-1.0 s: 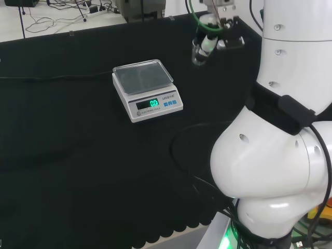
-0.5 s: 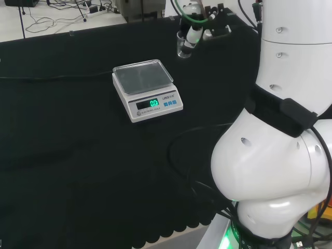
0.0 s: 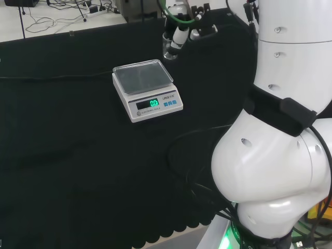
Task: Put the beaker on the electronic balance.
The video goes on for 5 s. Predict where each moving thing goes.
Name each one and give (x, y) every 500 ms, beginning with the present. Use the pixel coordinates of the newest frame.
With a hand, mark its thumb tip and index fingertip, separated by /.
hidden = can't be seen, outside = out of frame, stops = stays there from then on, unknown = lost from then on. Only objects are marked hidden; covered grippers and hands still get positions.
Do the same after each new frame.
clear glass beaker: (170, 46) (160, 50) (155, 61) (151, 66) (149, 68) stops
robot hand: (171, 52)/(169, 37) (162, 57)/(158, 42) (156, 67)/(153, 52) (153, 72)/(149, 57) (150, 74)/(147, 59) (149, 75)/(146, 60) (149, 75)/(146, 60) (147, 73)/(145, 58) (144, 71)/(145, 55) (143, 65)/(146, 48) (151, 53)/(152, 34)

